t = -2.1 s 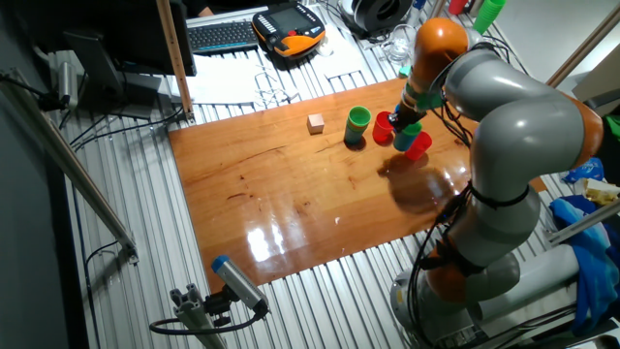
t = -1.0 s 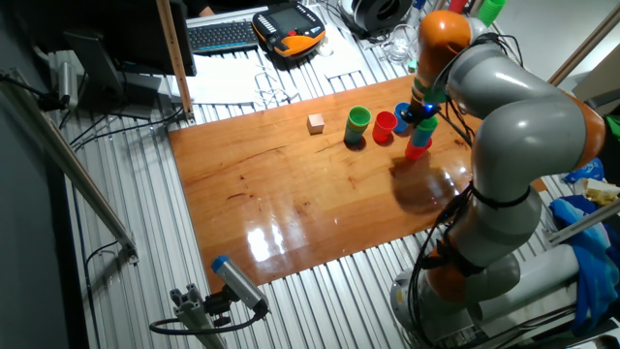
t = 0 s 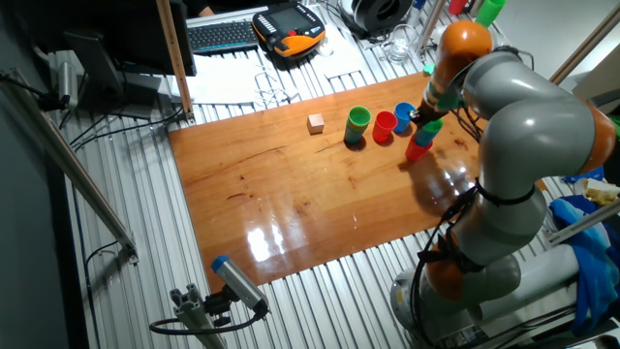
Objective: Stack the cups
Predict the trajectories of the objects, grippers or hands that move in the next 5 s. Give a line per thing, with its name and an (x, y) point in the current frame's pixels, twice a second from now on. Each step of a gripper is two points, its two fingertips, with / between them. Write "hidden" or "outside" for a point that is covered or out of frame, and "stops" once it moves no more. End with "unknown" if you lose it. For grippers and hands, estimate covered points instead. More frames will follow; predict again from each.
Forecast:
nested green and blue cups: (427, 133) (424, 138) (420, 144) (419, 146) (418, 147) (420, 142) (420, 132) (420, 122) (420, 114) stops
red cup: (418, 147) (417, 147) (417, 148) (417, 148) (416, 148) (418, 144) (418, 135) (418, 125) (418, 117) stops
gripper: (416, 126)/(417, 126) (411, 131)/(412, 130) (409, 137)/(412, 137) (403, 140)/(411, 139) (405, 141)/(408, 140) (407, 139)/(408, 139) (412, 127)/(413, 126) (412, 113)/(413, 112) (407, 110)/(408, 110) stops

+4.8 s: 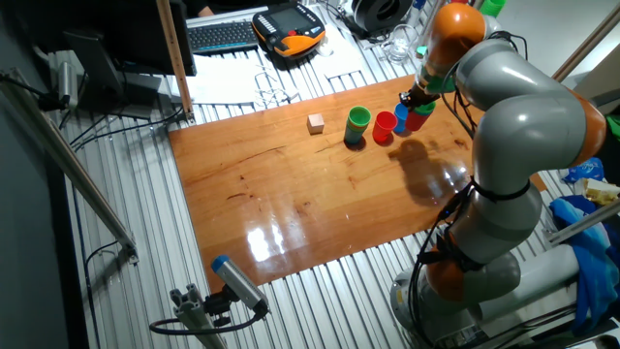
nested green and blue cups: (420, 114) (419, 114) (418, 103) (414, 101) (412, 103) (409, 108) (407, 113) stops
red cup: (418, 117) (418, 117) (417, 106) (412, 105) (410, 107) (408, 111) (405, 116) stops
gripper: (407, 110)/(408, 110) (407, 110)/(408, 110) (406, 99)/(408, 99) (402, 98)/(403, 98) (400, 99)/(401, 99) (398, 104)/(400, 103) (397, 105)/(400, 105) (393, 103)/(396, 103) (390, 105)/(397, 105) stops

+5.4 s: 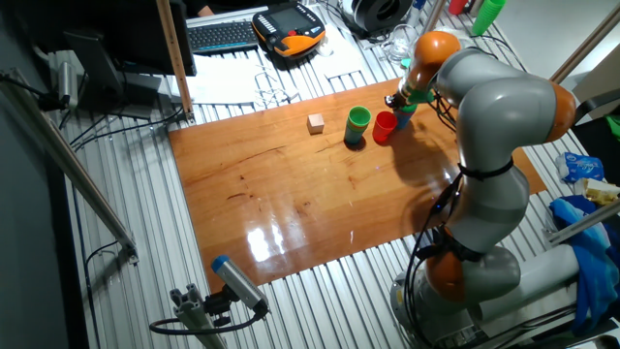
nested green and blue cups: (405, 113) (410, 107) (414, 102) (412, 98) (402, 103) (395, 110) (390, 116) stops
red cup: (403, 116) (408, 110) (412, 105) (410, 101) (400, 106) (393, 113) (388, 119) stops
blue cup: (402, 118) (407, 113) (411, 108) (408, 105) (399, 110) (391, 115) (387, 121) stops
gripper: (391, 108)/(394, 108) (395, 104)/(397, 104) (401, 98)/(403, 98) (399, 92)/(401, 92) (389, 98)/(391, 98) (384, 103)/(386, 103) (383, 104)/(385, 104) (377, 108)/(385, 110) (373, 110)/(384, 113) (372, 113)/(384, 116) (375, 116)/(381, 117)

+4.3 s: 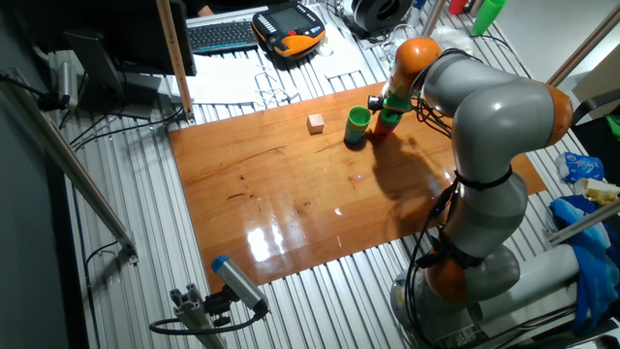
nested green and blue cups: (388, 119) (390, 117) (392, 115) (400, 111) (410, 104) (416, 94) (418, 90) (420, 88) (408, 89) (400, 90) (397, 90)
red cup: (387, 122) (388, 120) (390, 118) (398, 114) (408, 107) (414, 97) (416, 93) (418, 91) (406, 92) (398, 93) (395, 92)
blue cup: (386, 124) (387, 122) (389, 120) (397, 116) (407, 109) (413, 100) (414, 96) (416, 94) (405, 94) (397, 96) (394, 95)
red cup: (385, 126) (386, 124) (388, 122) (396, 118) (405, 112) (411, 103) (412, 99) (414, 96) (403, 97) (395, 98) (392, 98)
gripper: (372, 112)/(385, 115) (374, 116)/(381, 117) (379, 114)/(381, 114) (386, 111)/(388, 111) (396, 102)/(398, 102) (402, 92)/(404, 92) (404, 87)/(406, 88) (405, 85)/(408, 85) (396, 84)/(398, 84) (385, 85)/(387, 86) (385, 84)/(388, 85)

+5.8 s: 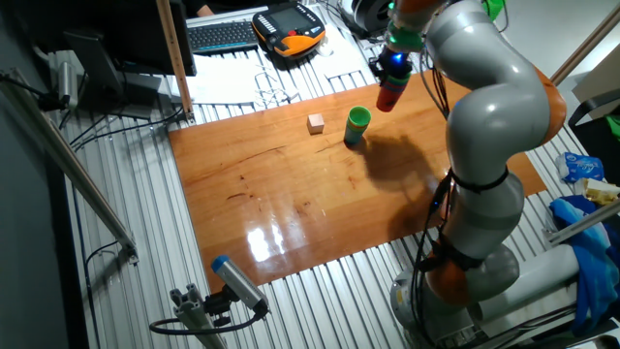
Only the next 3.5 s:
nested green and blue cups: (393, 88) (375, 94) (369, 99) (367, 104) (365, 108) (361, 112) stops
red cup: (391, 91) (373, 97) (368, 102) (365, 107) (363, 111) stops
blue cup: (390, 94) (372, 100) (367, 104) (364, 109) (362, 113) stops
red cup: (388, 97) (370, 103) (365, 107) (362, 111) (360, 116) stops
gripper: (379, 84)/(382, 85) (361, 90)/(363, 90) (357, 96)/(359, 97) (354, 102)/(356, 103) (353, 103)/(356, 103) (352, 104)/(356, 104) (350, 102)/(359, 103) (356, 96)/(361, 97)

